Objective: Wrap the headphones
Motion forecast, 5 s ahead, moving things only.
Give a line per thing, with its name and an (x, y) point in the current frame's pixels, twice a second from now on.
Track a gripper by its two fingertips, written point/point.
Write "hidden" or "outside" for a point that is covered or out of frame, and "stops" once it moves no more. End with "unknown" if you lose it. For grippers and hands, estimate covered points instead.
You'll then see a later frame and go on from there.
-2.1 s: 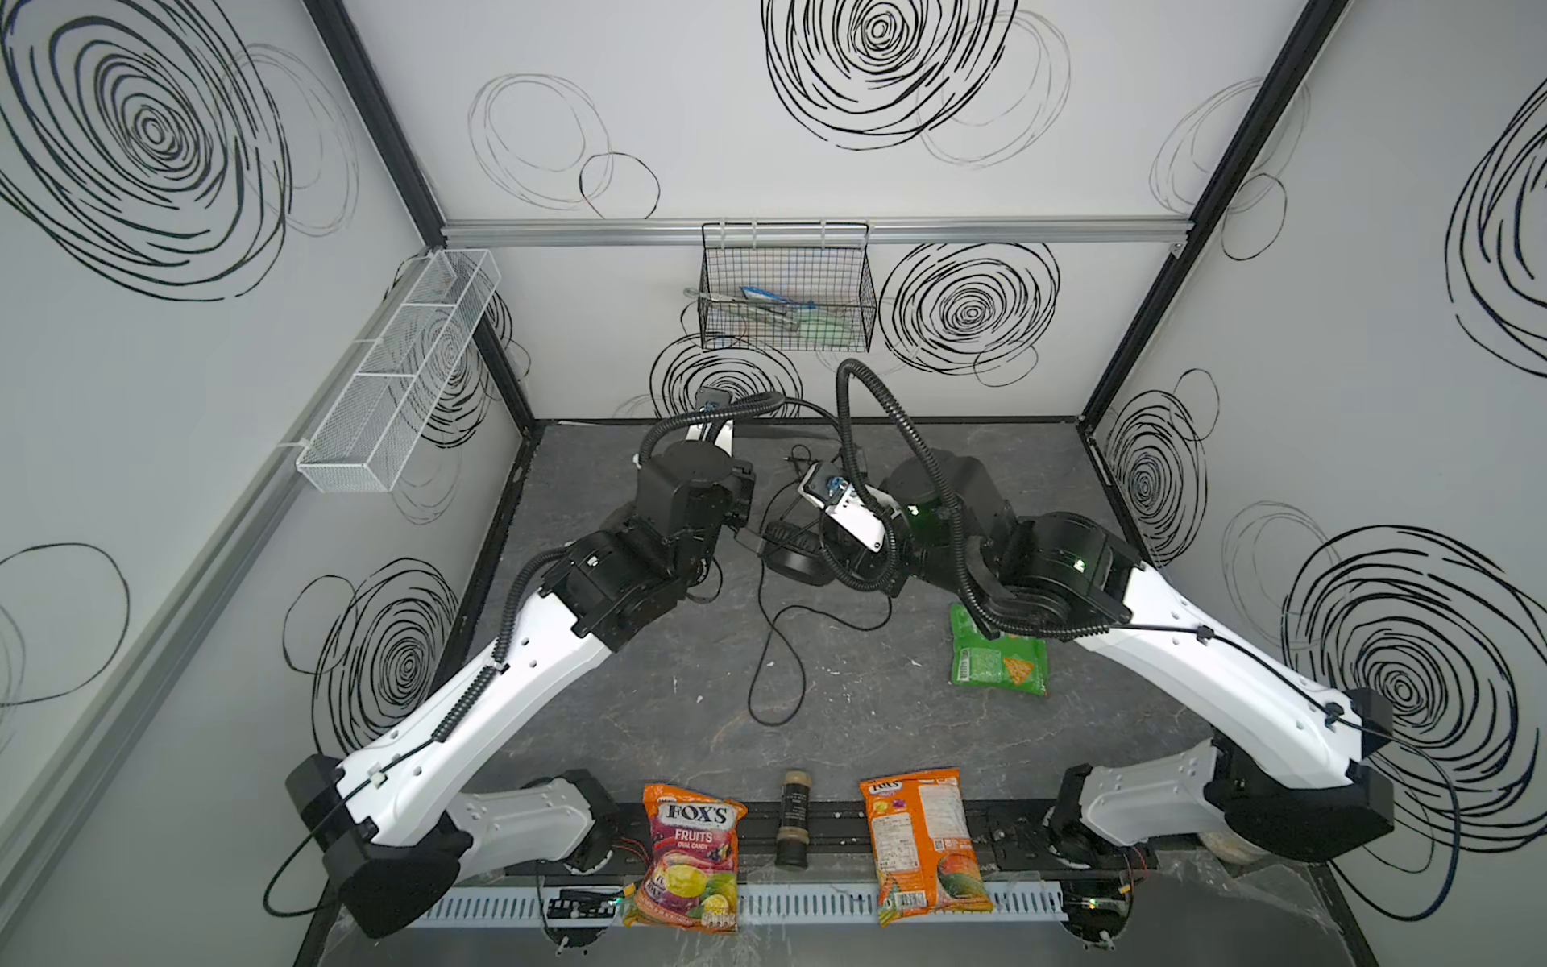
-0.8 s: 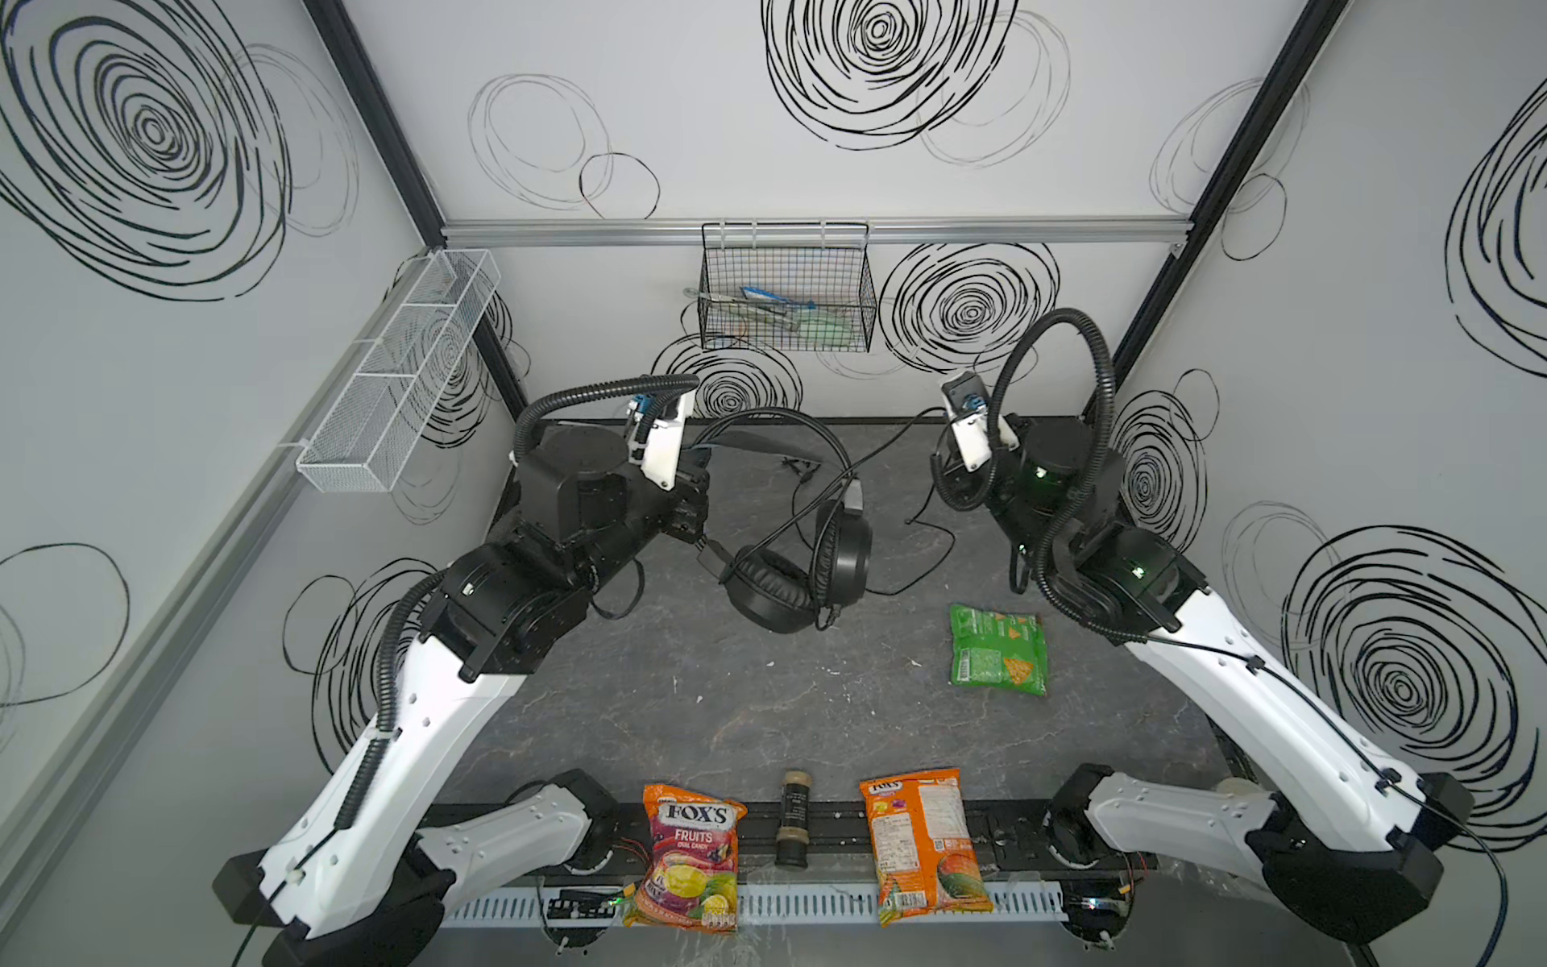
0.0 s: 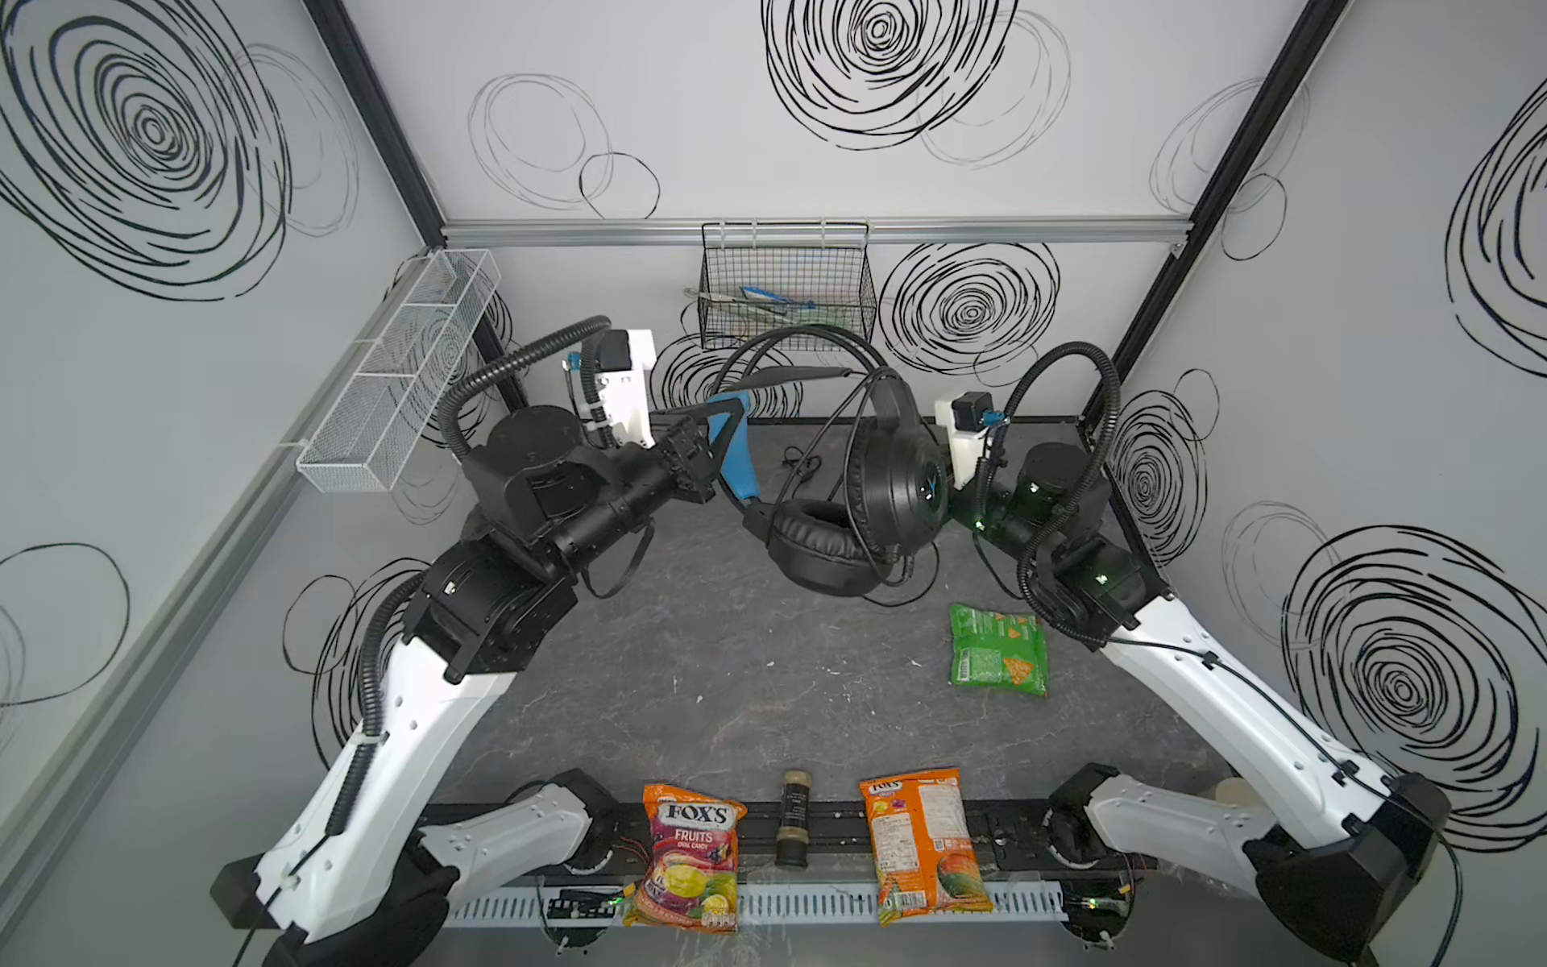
black and blue wired headphones: (834, 464) (853, 392) (861, 326) (810, 283) (800, 351) (790, 410) (777, 440) (772, 472) (775, 463) (778, 454) (787, 442)
robot's left gripper: (736, 406)/(740, 406) (757, 375)/(761, 373) (787, 348)/(789, 345) (727, 322)/(728, 318) (663, 344)/(668, 341) (672, 394)/(678, 393) (666, 395)/(672, 395) (669, 424)/(675, 424) (686, 449)/(691, 450) (667, 405)/(674, 406) (684, 397)/(690, 397)
robot's right gripper: (891, 447)/(893, 446) (850, 458)/(852, 457) (823, 468)/(828, 464) (803, 498)/(804, 497) (768, 576)/(770, 573) (775, 545)/(777, 542) (814, 522)/(816, 518) (861, 483)/(867, 474) (890, 423)/(908, 408) (953, 460)/(1011, 428) (876, 517)/(907, 487)

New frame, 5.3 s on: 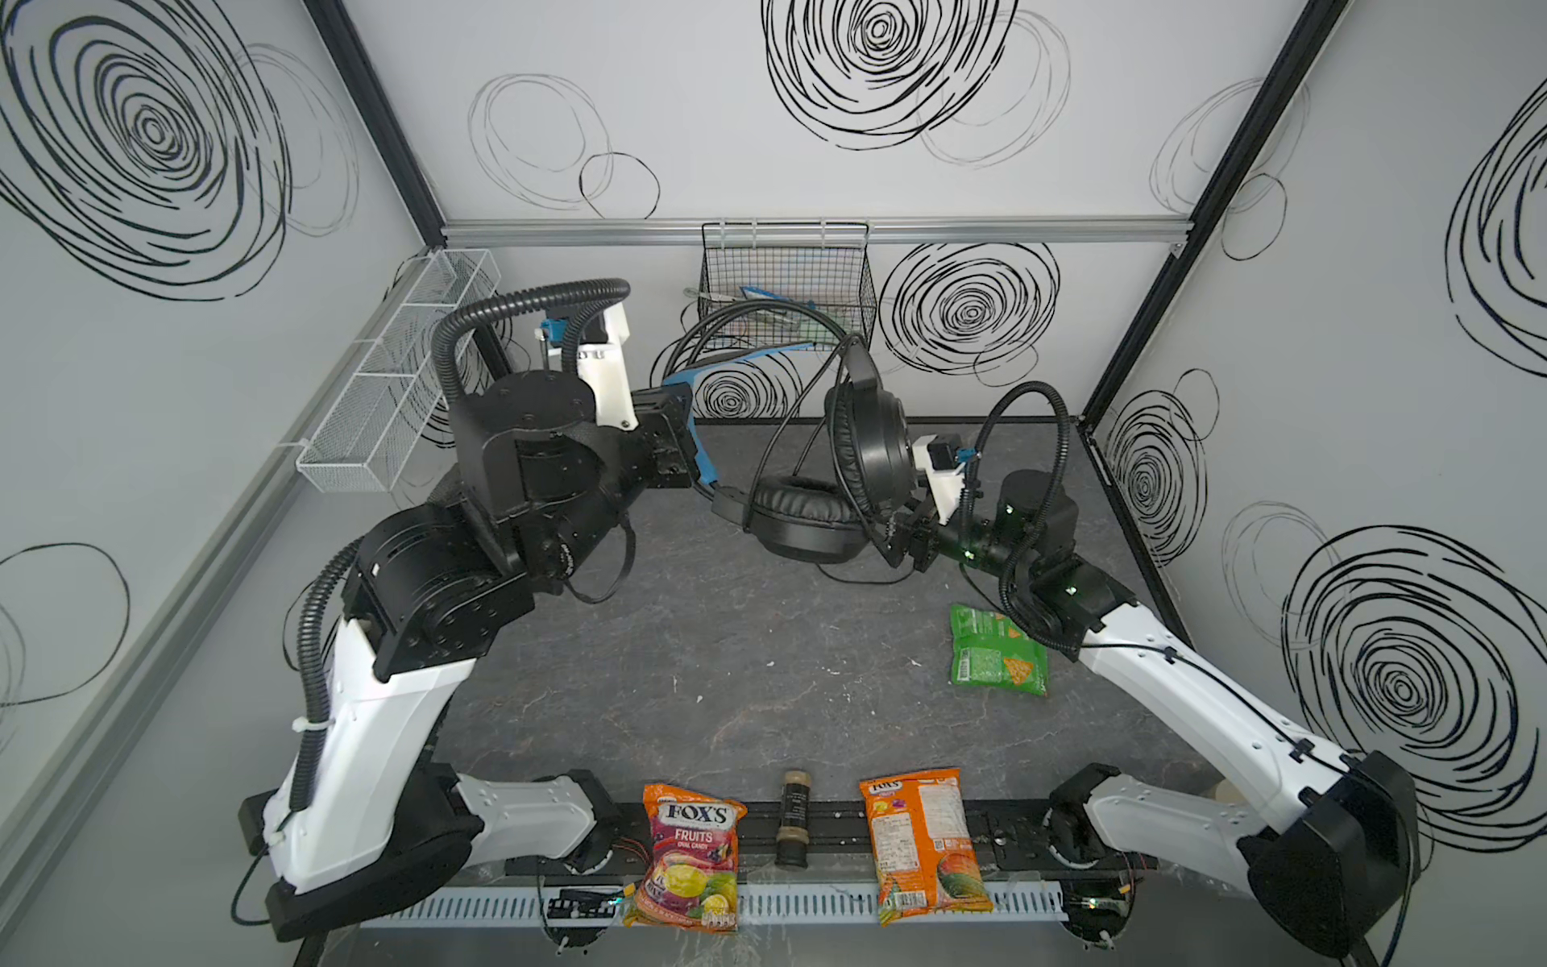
black and blue wired headphones: (793, 435) (788, 421) (795, 416) (790, 400) (790, 382) (798, 382) (791, 426) (790, 471) (794, 501) (795, 532) (798, 578)
robot's left gripper: (683, 391)/(689, 390) (682, 385)/(688, 384) (687, 383)/(693, 382) (683, 378)/(689, 376) (686, 379)/(691, 377) (705, 395)/(709, 392) (681, 423)/(686, 422) (690, 435)/(696, 435) (708, 449)/(713, 450) (718, 476)/(724, 478) (714, 509)/(719, 511)
robot's right gripper: (854, 513)/(883, 484) (879, 521)/(915, 483) (864, 496)/(901, 461) (873, 471)/(877, 466) (827, 536)/(828, 534) (790, 581)/(791, 579) (780, 588)/(781, 586) (803, 565)/(805, 560) (823, 556)/(825, 550) (831, 550)/(834, 542) (850, 532)/(857, 520)

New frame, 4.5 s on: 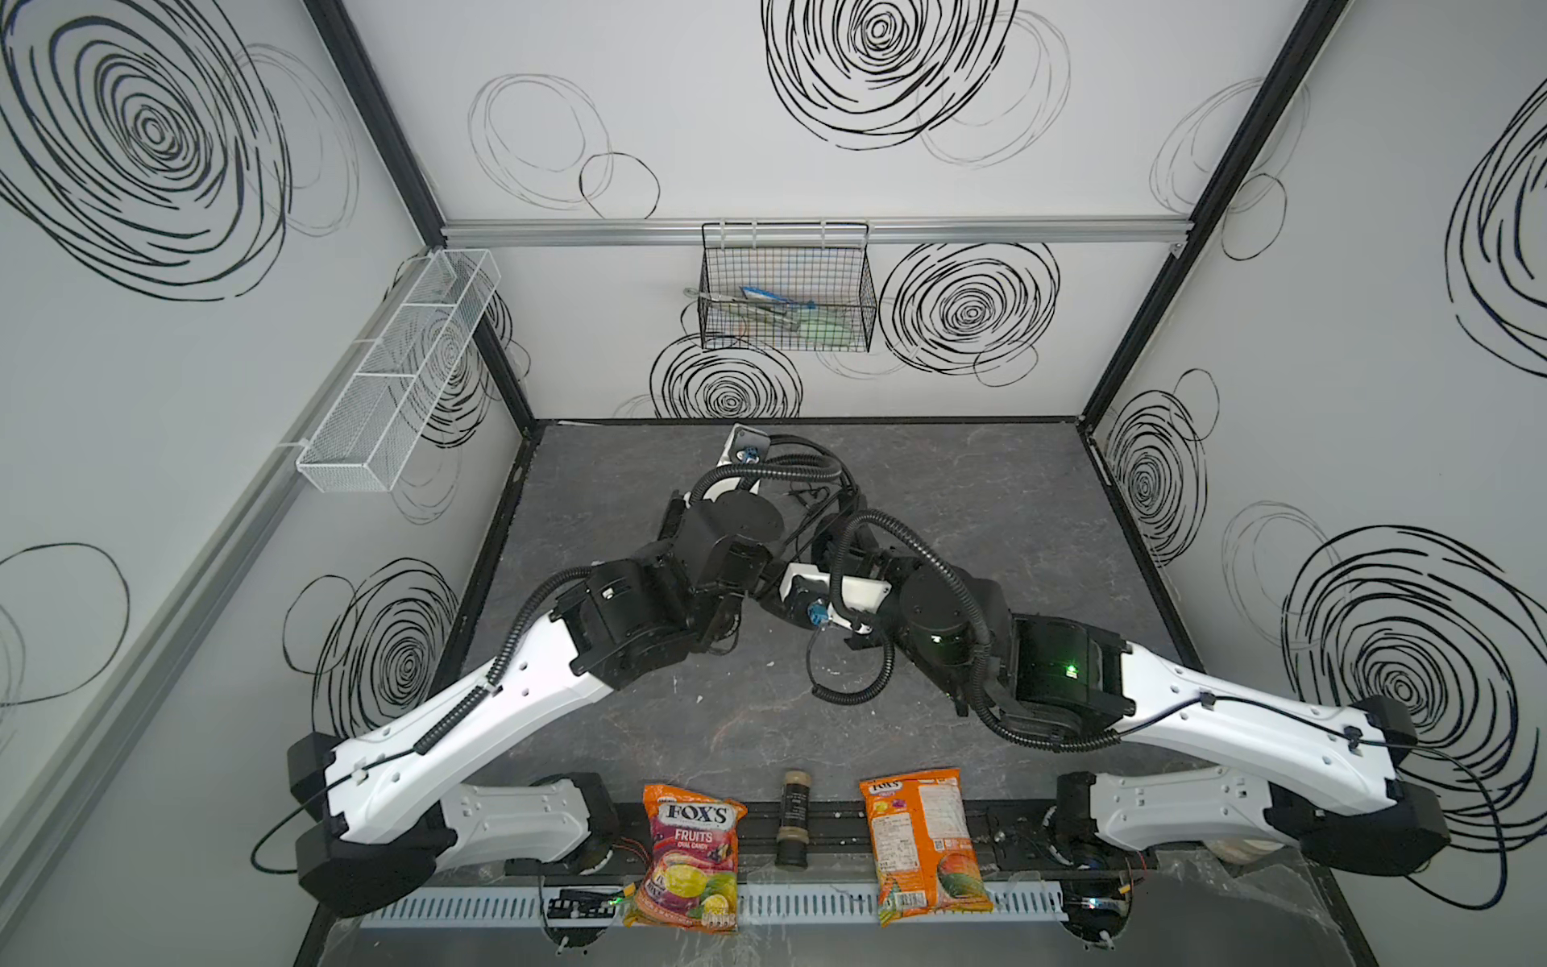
black and blue wired headphones: (795, 532) (798, 578) (798, 585) (807, 573) (823, 579) (825, 559) (828, 538) (832, 520) (835, 503) (841, 480) (853, 447)
robot's left gripper: (718, 476)/(724, 478) (714, 509)/(719, 511) (724, 512)/(729, 514) (727, 501)/(733, 504) (741, 506)/(746, 508) (741, 487)/(746, 489) (738, 469)/(743, 470) (738, 452)/(743, 452) (744, 444)/(748, 444) (726, 423)/(730, 422) (758, 413)/(762, 412)
robot's right gripper: (831, 550)/(834, 542) (850, 532)/(857, 520) (894, 491)/(897, 487) (919, 474)/(927, 465) (913, 471)/(922, 463) (883, 476)/(886, 473) (864, 481)/(869, 475) (841, 493)/(846, 488) (832, 500)/(834, 497) stops

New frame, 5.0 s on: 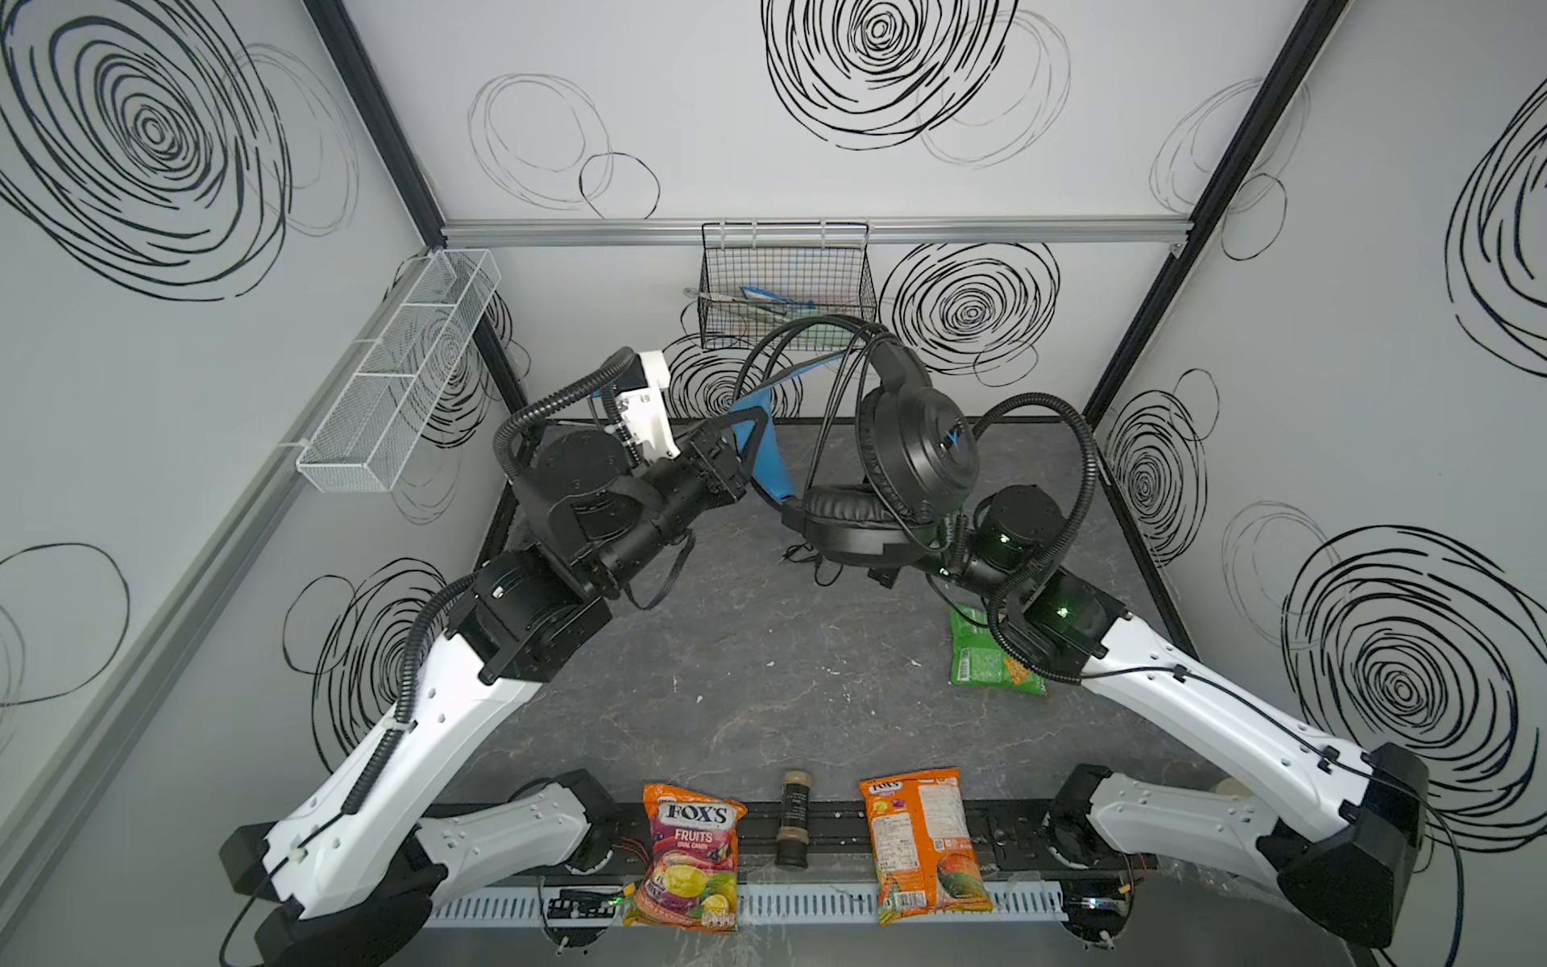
black and blue wired headphones: (853, 447) (848, 420) (838, 400) (821, 379) (799, 344) (790, 342) (775, 337) (753, 334) (734, 386) (750, 438) (760, 468)
robot's left gripper: (758, 413)/(762, 412) (750, 387)/(753, 385) (748, 386)/(751, 384) (716, 354)/(719, 352) (711, 340)/(714, 338) (707, 342)/(709, 339) (695, 344)/(697, 342) (671, 369)/(674, 365) (626, 399)/(631, 396) (649, 418)/(655, 417) (651, 423)/(657, 423)
robot's right gripper: (821, 502)/(822, 500) (813, 519)/(818, 510) (804, 528)/(814, 510) (807, 526)/(812, 517) (805, 529)/(809, 521) (791, 535)/(800, 520) (781, 539)/(782, 537) (750, 604)/(751, 602) (746, 609)/(747, 607) (758, 547)/(759, 545) (802, 475)/(804, 472)

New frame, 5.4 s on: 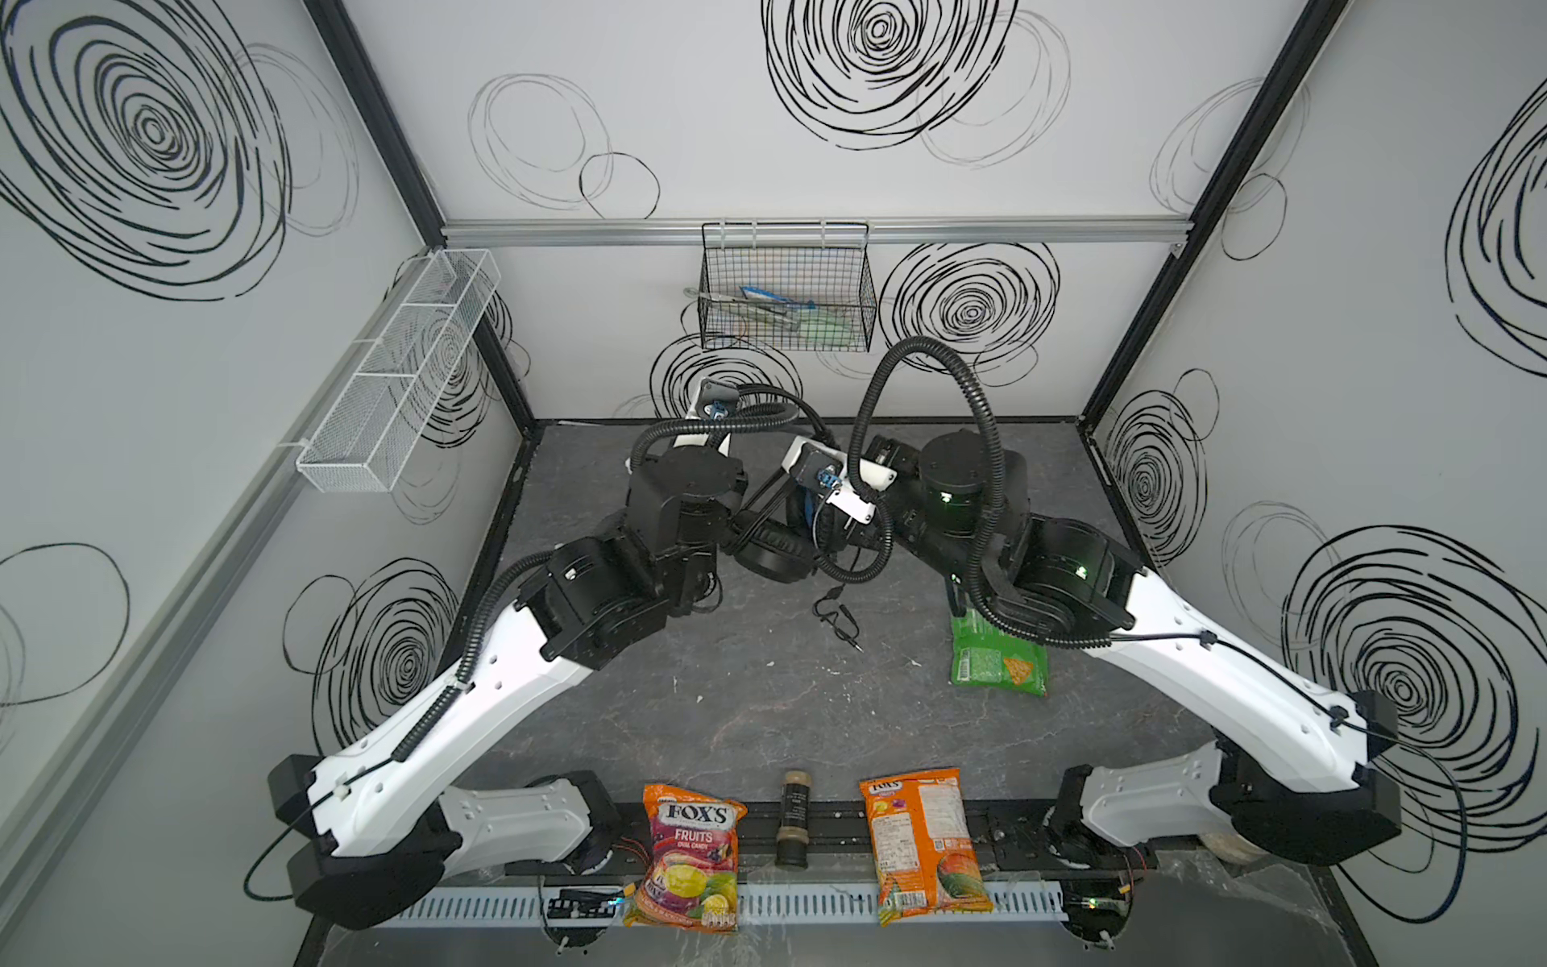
black and blue wired headphones: (776, 486) (774, 501) (772, 516) (785, 515) (807, 503) (816, 447) (823, 412) (818, 389) (804, 363) (788, 338) (786, 363)
robot's left gripper: (688, 430)/(694, 431) (699, 451)/(705, 453) (680, 453)/(685, 455) (701, 454)/(706, 456) (714, 428)/(719, 429) (724, 396)/(728, 396) (721, 365)/(724, 364) (722, 363)/(725, 361) (703, 346)/(707, 343) (691, 361)/(695, 357) (666, 374)/(670, 371)
robot's right gripper: (825, 452)/(827, 450) (832, 455)/(837, 447) (886, 424)/(897, 412) (907, 405)/(918, 395) (891, 425)/(897, 421) (861, 425)/(865, 420) (833, 439)/(840, 430) (805, 457)/(810, 449) (798, 460)/(804, 453) (798, 461)/(804, 455) (766, 480)/(773, 473)

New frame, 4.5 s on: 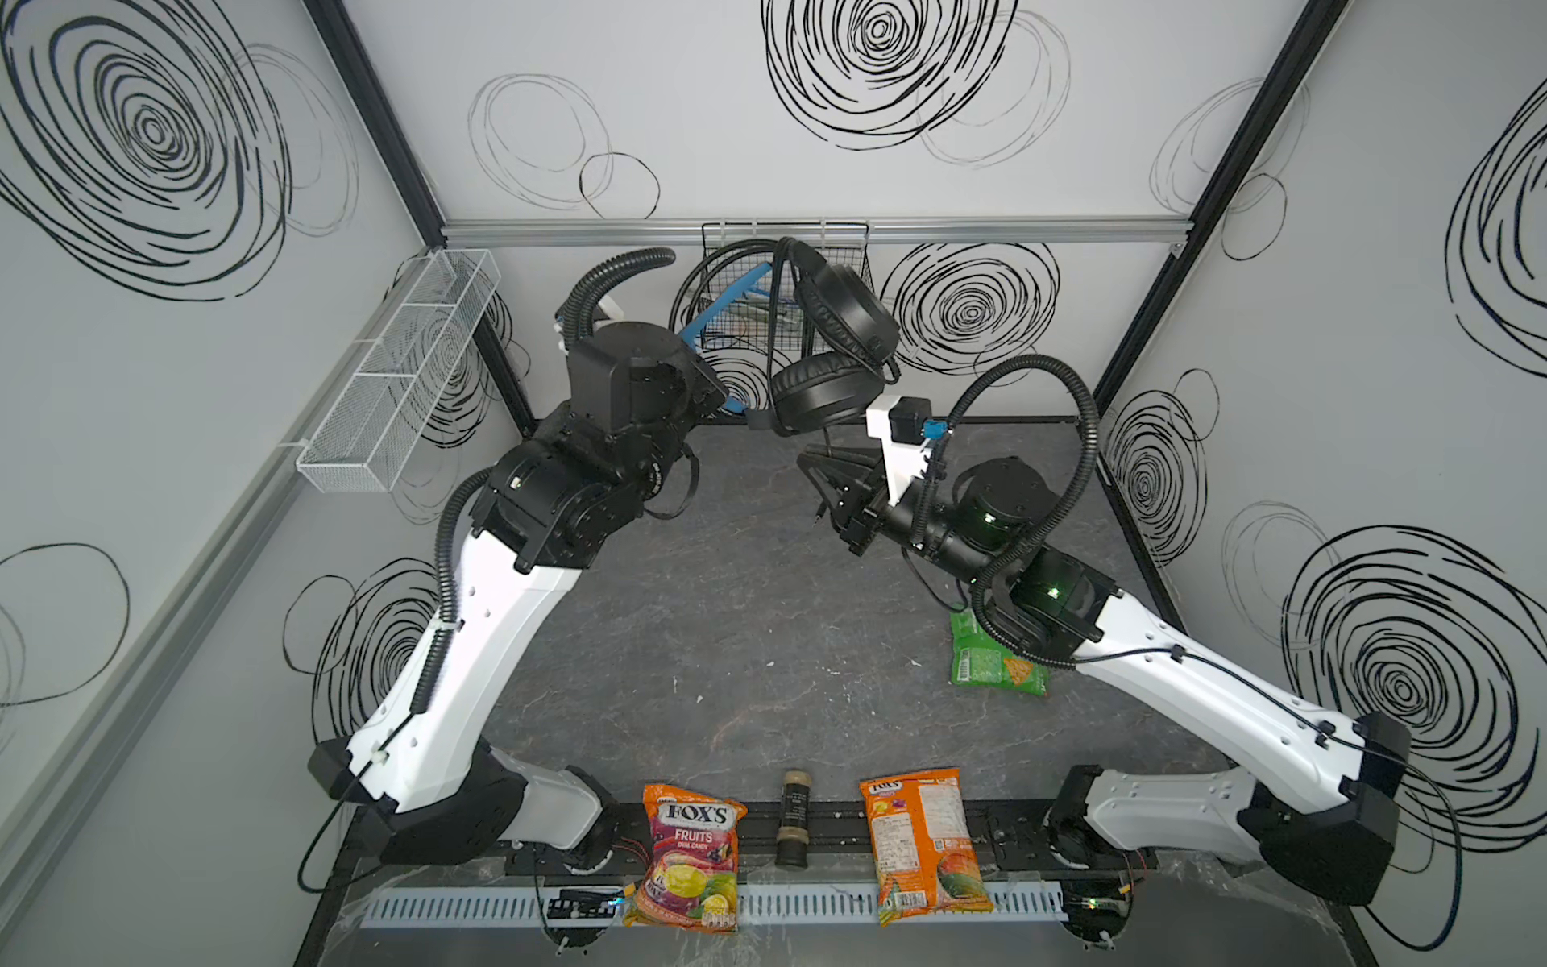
black and blue wired headphones: (788, 338) (786, 363) (786, 412) (786, 468) (787, 475) (794, 426) (793, 409) (805, 389) (807, 384) stops
robot's left gripper: (691, 361)/(695, 357) (666, 374)/(670, 371) (691, 409)/(696, 407) (701, 447)/(706, 446) (691, 455)/(696, 454) (696, 411)/(701, 410) (693, 405)/(697, 403) (709, 392)/(713, 389) stops
robot's right gripper: (798, 461)/(804, 455) (766, 480)/(773, 473) (764, 521)/(770, 513) (756, 585)/(759, 576) (777, 557)/(778, 555) (969, 464)/(1018, 433) (908, 525)/(943, 493) (922, 478)/(963, 448) (883, 534)/(913, 480) (877, 514)/(915, 468) (856, 549)/(882, 497)

